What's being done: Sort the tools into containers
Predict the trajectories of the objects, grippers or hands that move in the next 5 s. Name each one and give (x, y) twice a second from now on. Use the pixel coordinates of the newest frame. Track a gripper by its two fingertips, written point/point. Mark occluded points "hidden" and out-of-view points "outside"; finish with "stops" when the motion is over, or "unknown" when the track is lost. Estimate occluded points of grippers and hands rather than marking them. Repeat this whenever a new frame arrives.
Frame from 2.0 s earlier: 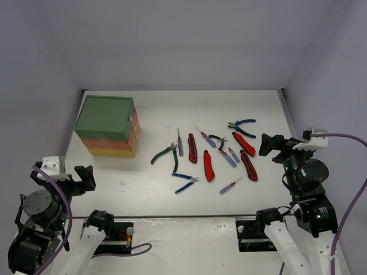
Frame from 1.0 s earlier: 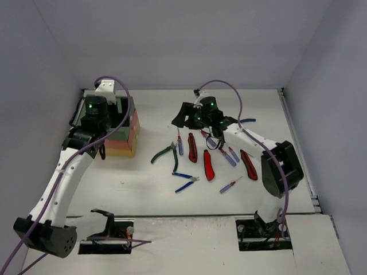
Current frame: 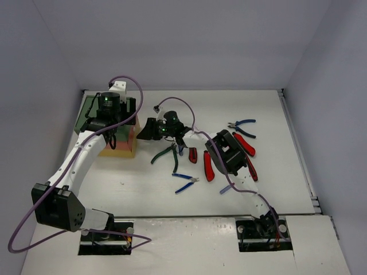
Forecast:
yellow drawer: (119, 137) (119, 137) (117, 137) (117, 137) (117, 137) (117, 137) (117, 137) (117, 137) (120, 137) (125, 137) (129, 137)
robot's right gripper: (136, 138)/(141, 138) (133, 138)/(137, 138) (133, 138)/(134, 138) (135, 136)/(137, 136) (133, 134)/(137, 136) (132, 138)/(135, 140) (131, 137)/(133, 139) (131, 139)/(132, 140) (134, 138)/(134, 139) (143, 136)/(144, 137) (152, 137)/(153, 137)

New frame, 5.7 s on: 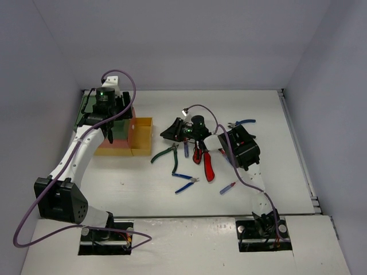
yellow drawer: (134, 136) (134, 136) (134, 136) (134, 136) (134, 136) (136, 136) (142, 136) (147, 136) stops
green-handled pliers: (168, 155) (168, 155) (168, 155) (168, 155) (168, 155) (168, 155) (170, 155) (173, 156) stops
robot's left gripper: (116, 111)/(129, 110) (127, 112)/(141, 112) (150, 123)/(163, 125) (153, 129)/(165, 130) (148, 130)/(160, 131) (154, 138)/(165, 139) (160, 136)/(171, 137) (166, 136)/(178, 136) (168, 133)/(179, 134) (176, 129)/(186, 131) (180, 157)/(189, 159)
robot's right gripper: (160, 136)/(161, 137) (166, 122)/(174, 122) (204, 134)/(218, 133) (218, 151)/(234, 149) (221, 154)/(236, 152) (223, 155)/(238, 153) (223, 156)/(239, 154) (223, 156)/(239, 154) (223, 156)/(239, 154) (223, 156)/(239, 154) (226, 157)/(242, 156)

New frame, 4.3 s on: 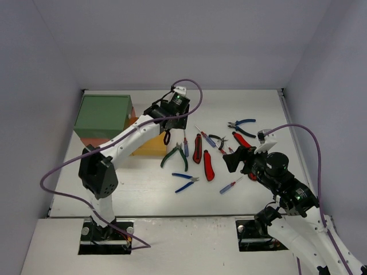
green-handled pliers: (175, 156) (175, 156) (175, 156) (181, 153) (187, 149) (157, 124) (154, 126) (151, 134) stops
blue and red screwdriver: (186, 144) hidden (186, 144) hidden hidden (196, 146) stops
robot's left gripper: (170, 122)/(181, 124) (179, 152)/(188, 154) (183, 163)/(190, 165) (189, 166)/(189, 166) (195, 160)/(196, 160) (165, 130)/(166, 131) (159, 134)/(160, 134) (160, 144)/(161, 144) (160, 141)/(161, 141) (158, 135)/(163, 137) (166, 133)/(176, 136)

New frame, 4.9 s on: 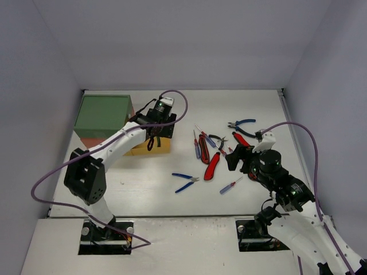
bright blue cutting pliers: (185, 182) (185, 182) (187, 183) (179, 158) (154, 131) (152, 136) stops
robot's left gripper: (160, 131)/(170, 134) (183, 174)/(190, 181) (189, 188)/(190, 189) (185, 165)/(186, 165) (160, 130)/(160, 131) (151, 125)/(162, 127) (145, 128)/(158, 131) (137, 135)/(150, 139) stops
robot's right gripper: (225, 157)/(242, 156) (227, 156)/(244, 156) (228, 156)/(245, 155) (229, 155)/(245, 155) (229, 155)/(246, 155) (229, 154)/(246, 155) (231, 153)/(244, 155) (233, 141)/(243, 143) (239, 134)/(248, 135) (243, 129)/(251, 129) (240, 132)/(246, 131)

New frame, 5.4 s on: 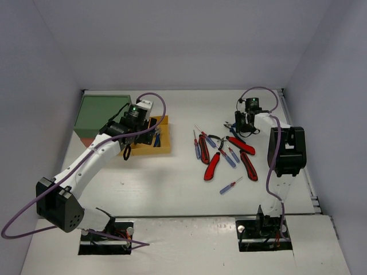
dark blue cutting pliers: (239, 130) (239, 130) (238, 123) (237, 117) (224, 117) (199, 124) (195, 129) (189, 130) (181, 131) (168, 131) (155, 131)
robot's left gripper: (135, 134)/(149, 138) (137, 135)/(151, 139) (138, 136)/(152, 139) (139, 136)/(152, 140) (147, 138)/(160, 142) (167, 139)/(181, 143) (177, 135)/(189, 139) (183, 140)/(185, 141) (176, 139)/(177, 139) (146, 128)/(147, 128) (146, 130)/(147, 130)
robot's right gripper: (237, 131)/(241, 131) (241, 121)/(248, 120) (243, 127)/(248, 126) (246, 129)/(247, 129) (234, 119)/(235, 119) (206, 135)/(207, 135) (203, 141)/(204, 141) (203, 142)/(204, 142) (198, 142)/(209, 141) (200, 143)/(216, 143) (203, 149)/(219, 148)

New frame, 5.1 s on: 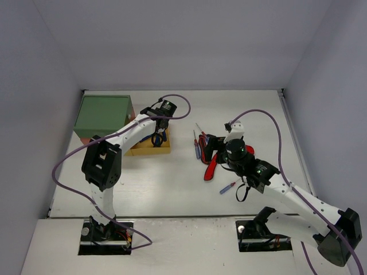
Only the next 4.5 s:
small black pliers: (216, 140) (216, 140) (216, 140) (216, 140) (216, 140) (217, 140) (215, 137) (193, 126) (164, 127) (146, 137)
blue and red screwdriver: (196, 146) (196, 146) (196, 146) (196, 146) (196, 146) (196, 146) (186, 151) (182, 154) (184, 154) (185, 153)
blue and red screwdriver: (206, 137) (206, 137) (206, 137) (206, 137) (206, 137) (203, 135) (195, 136) (193, 137) hidden hidden
robot's left gripper: (146, 130)/(146, 130) (141, 127)/(149, 131) (150, 124)/(159, 126) (185, 134)/(194, 135) (162, 148)/(171, 150) (147, 150)/(157, 152) (146, 149)/(156, 151) (132, 134)/(143, 136) (107, 134)/(119, 134) (103, 133)/(114, 133)
robot's right gripper: (203, 149)/(219, 148) (204, 150)/(220, 149) (208, 150)/(223, 149) (229, 146)/(238, 148) (217, 144)/(225, 146) (214, 146)/(218, 148) (218, 145)/(220, 145) (205, 131)/(207, 131) (167, 131)/(168, 131) (148, 140)/(154, 136)

